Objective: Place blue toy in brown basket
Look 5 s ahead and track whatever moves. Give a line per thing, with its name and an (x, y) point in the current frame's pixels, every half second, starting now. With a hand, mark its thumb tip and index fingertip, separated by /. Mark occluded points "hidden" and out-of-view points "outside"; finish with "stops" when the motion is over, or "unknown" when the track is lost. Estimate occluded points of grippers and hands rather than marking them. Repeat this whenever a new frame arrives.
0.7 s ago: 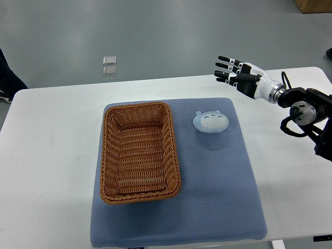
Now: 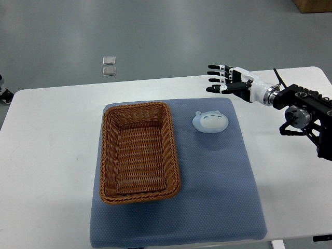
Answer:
blue plush toy: (211, 122) (211, 122) (211, 122) (210, 121) (207, 115) (189, 94) (153, 98) (140, 131) (134, 152) (136, 153) (136, 153)
robot hand: (220, 89)/(206, 89) (218, 110)/(202, 95) (216, 128)/(198, 100) (216, 129)/(200, 104) (209, 119)/(204, 102) (192, 97)/(189, 77) (158, 102)/(148, 83) (146, 134)/(132, 119) (144, 146)/(128, 130) (158, 126)/(143, 101) (197, 99)/(182, 86)

